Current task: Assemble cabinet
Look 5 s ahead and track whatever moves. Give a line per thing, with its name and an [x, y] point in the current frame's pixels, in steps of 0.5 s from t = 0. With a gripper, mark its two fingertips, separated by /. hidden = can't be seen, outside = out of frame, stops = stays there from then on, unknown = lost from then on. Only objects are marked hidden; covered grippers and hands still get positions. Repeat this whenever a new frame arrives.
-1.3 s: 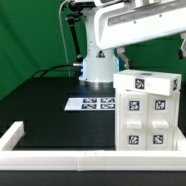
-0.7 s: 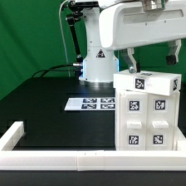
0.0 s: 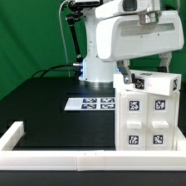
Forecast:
white cabinet top: [147, 82] [147, 83] [147, 82] [146, 82] [142, 82] [146, 82] [147, 82] [149, 82] [150, 82] [146, 83] [144, 83]
white cabinet body with doors: [147, 121] [145, 121] [145, 121] [144, 120] [144, 120] [145, 120] [145, 120] [145, 120] [146, 119] [144, 119] [143, 119]
gripper: [132, 83]/[160, 76] [135, 83]/[155, 79] [131, 83]/[157, 79] [130, 82]/[159, 79] [129, 82]/[157, 79] [135, 82]/[155, 80] [140, 81]/[150, 81] [144, 81]/[144, 82] [153, 79]/[142, 82] [153, 79]/[141, 82] [156, 69]/[140, 70]

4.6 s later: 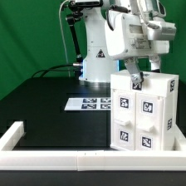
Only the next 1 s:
gripper: [153, 79]/[141, 82] [156, 67]/[141, 68] [157, 68]/[142, 69]

